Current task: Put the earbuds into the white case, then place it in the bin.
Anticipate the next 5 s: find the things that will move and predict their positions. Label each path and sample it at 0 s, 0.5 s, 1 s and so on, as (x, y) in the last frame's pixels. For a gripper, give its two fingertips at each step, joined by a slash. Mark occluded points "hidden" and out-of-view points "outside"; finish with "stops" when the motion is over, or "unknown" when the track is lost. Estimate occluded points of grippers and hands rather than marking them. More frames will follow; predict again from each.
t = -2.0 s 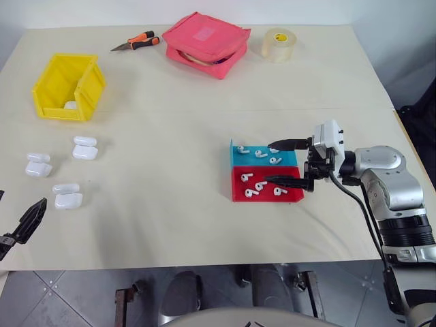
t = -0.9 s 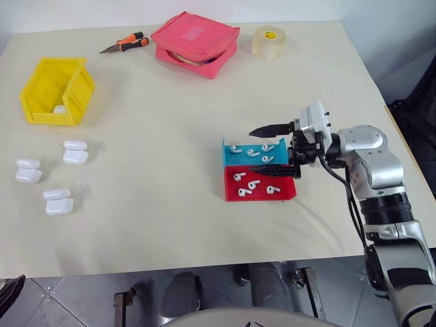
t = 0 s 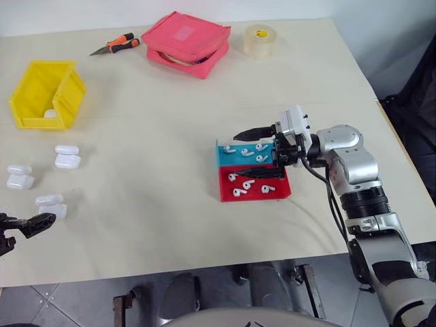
white earbud charging case: (51, 207) (50, 206) (50, 206) (48, 207) (48, 206) (74, 176) (169, 136) (195, 161) (197, 179) (198, 183) (196, 183)
left gripper: (33, 214)/(56, 217) (44, 203)/(63, 209) (47, 208)/(66, 215) (52, 207)/(73, 215) (53, 205)/(73, 211) (71, 174)/(91, 184) (163, 127)/(181, 151) (191, 151)/(205, 181) (194, 168)/(206, 198) (195, 172)/(208, 203) (193, 171)/(205, 202)
right gripper: (233, 138)/(234, 172) (233, 140)/(235, 174) (233, 140)/(235, 174) (232, 140)/(234, 174) (232, 139)/(234, 173) (232, 135)/(234, 170) (251, 132)/(247, 166) (279, 145)/(264, 178) (272, 185)/(264, 211) (277, 195)/(271, 217) (284, 185)/(276, 199)

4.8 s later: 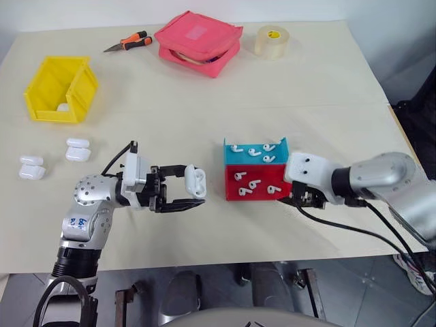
white earbud charging case: (196, 182) (196, 184) (196, 185) (196, 183) (201, 179) (206, 175) (203, 175) (204, 177) (208, 181) (204, 175) (202, 169)
white earbud: (273, 189) (274, 190) (274, 190) (268, 180) (244, 148) (208, 166) (205, 163) (206, 164) (211, 170) (209, 166) (207, 160)
left gripper: (193, 170)/(205, 201) (193, 172)/(205, 203) (193, 173)/(206, 203) (193, 171)/(206, 202) (198, 166)/(211, 198) (204, 161)/(215, 195) (202, 161)/(214, 195) (203, 164)/(214, 197) (207, 168)/(217, 202) (203, 162)/(214, 195) (200, 156)/(213, 187)
right gripper: (286, 185)/(277, 200) (281, 185)/(274, 198) (277, 186)/(272, 195) (268, 177)/(266, 185) (238, 142)/(240, 155) (203, 159)/(202, 172) (201, 155)/(199, 167) (203, 157)/(200, 169) (207, 163)/(205, 176) (205, 157)/(203, 177) (209, 148)/(206, 172)

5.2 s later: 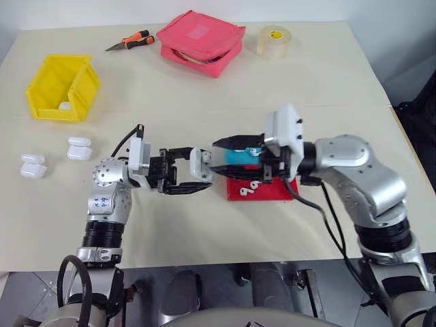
white earbud charging case: (202, 166) (191, 149) (184, 146) (182, 153) (186, 162) (186, 164) (185, 164) (189, 160) (198, 157) stops
white earbud: (206, 157) (193, 142) (186, 139) (185, 145) (188, 154) (188, 156) (187, 155) (193, 152) (202, 149) (202, 153) (205, 151)
white earbud: (255, 153) (259, 153) (259, 153) (256, 153) (255, 152) (252, 151) (246, 147) (222, 140) (195, 153) (194, 160) (202, 161)
left gripper: (199, 153)/(213, 184) (186, 140)/(204, 167) (179, 138)/(198, 163) (178, 144)/(197, 169) (182, 153)/(200, 178) (181, 154)/(200, 180) (181, 154)/(200, 180) (186, 150)/(202, 177) (196, 145)/(210, 175) (197, 151)/(211, 180) (198, 149)/(213, 177)
right gripper: (212, 144)/(208, 168) (290, 157)/(281, 174) (320, 171)/(311, 189) (287, 144)/(279, 161) (260, 141)/(253, 154) (253, 144)/(246, 156) (247, 143)/(242, 151) (219, 136)/(217, 146) (193, 148)/(189, 159) (191, 155)/(188, 166) (200, 155)/(196, 167)

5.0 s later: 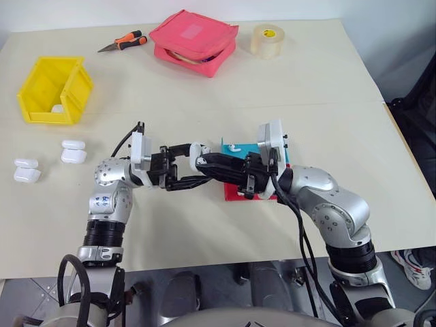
white earbud charging case: (201, 159) (204, 162) (204, 163) (207, 164) (207, 161) (203, 157) (198, 154) (193, 150) (160, 137) (164, 140) (176, 148)
white earbud: (205, 151) (207, 153) (208, 155) (210, 156) (210, 154) (206, 150) (202, 147) (196, 142) (162, 129) (166, 132) (178, 140)
white earbud: (202, 161) (205, 165) (205, 166) (209, 166) (212, 165) (212, 159) (215, 152) (217, 140) stops
left gripper: (198, 149)/(213, 177) (200, 152)/(215, 180) (201, 153)/(216, 181) (204, 154)/(218, 182) (203, 152)/(216, 179) (199, 149)/(213, 176) (194, 145)/(209, 172) (189, 141)/(205, 168) (155, 130)/(175, 153) (159, 133)/(179, 155) (171, 140)/(190, 164)
right gripper: (200, 155)/(196, 167) (203, 159)/(199, 171) (204, 160)/(200, 172) (207, 161)/(203, 172) (211, 160)/(208, 171) (214, 152)/(209, 167) (224, 142)/(216, 161) (236, 134)/(227, 155) (288, 151)/(272, 179) (327, 153)/(307, 181) (283, 136)/(270, 160)

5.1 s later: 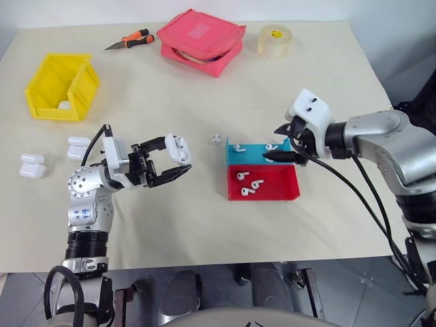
white earbud charging case: (178, 149) (179, 153) (177, 156) (175, 158) (175, 156) (173, 156) (172, 155) (177, 155) (192, 156) (195, 157) (199, 158)
white earbud: (180, 142) (181, 146) (178, 148) (177, 149) (176, 148) (175, 148) (174, 147) (178, 147) (195, 148) (199, 149) (204, 149)
white earbud: (238, 149) (237, 149) (234, 148) (233, 148) (232, 148) (232, 148) (230, 147) (226, 140) (229, 133) (218, 143) (208, 152)
left gripper: (173, 142)/(192, 166) (174, 145)/(193, 169) (171, 148)/(191, 171) (170, 150)/(189, 173) (169, 149)/(188, 172) (168, 148)/(187, 171) (167, 148)/(187, 171) (172, 147)/(190, 172) (188, 146)/(204, 174) (192, 146)/(208, 175) (196, 147)/(212, 177)
right gripper: (274, 132)/(262, 155) (250, 134)/(241, 152) (234, 137)/(226, 153) (231, 140)/(223, 155) (230, 142)/(224, 157) (230, 143)/(224, 157) (229, 142)/(224, 155) (226, 137)/(223, 144) (227, 130)/(224, 138) (217, 139)/(213, 148) (206, 147)/(202, 157)

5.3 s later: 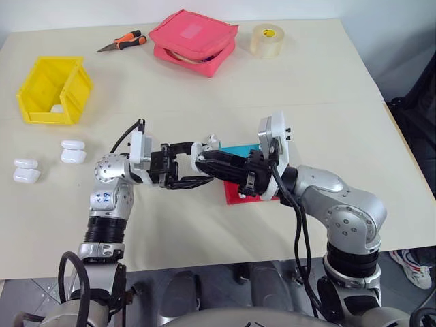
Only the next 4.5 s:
white earbud charging case: (202, 159) (203, 158) (205, 158) (204, 154) (199, 151) (199, 150) (203, 152) (206, 152) (186, 127) (95, 81)
white earbud: (201, 158) (205, 160) (211, 162) (209, 161) (205, 157) (205, 157) (208, 159) (211, 159) hidden hidden
left gripper: (199, 147)/(214, 178) (201, 147)/(215, 177) (203, 147)/(216, 177) (200, 144)/(214, 173) (195, 141)/(211, 170) (195, 140)/(210, 169) (200, 140)/(212, 170) (203, 141)/(212, 168) (179, 117)/(195, 142) (82, 80)/(112, 86)
right gripper: (200, 153)/(196, 163) (204, 154)/(200, 165) (209, 156)/(205, 168) (209, 153)/(202, 175) (216, 152)/(209, 173) (212, 147)/(207, 163) (200, 144)/(198, 152) (201, 145)/(200, 149) (235, 136)/(234, 139) (249, 128)/(243, 165)

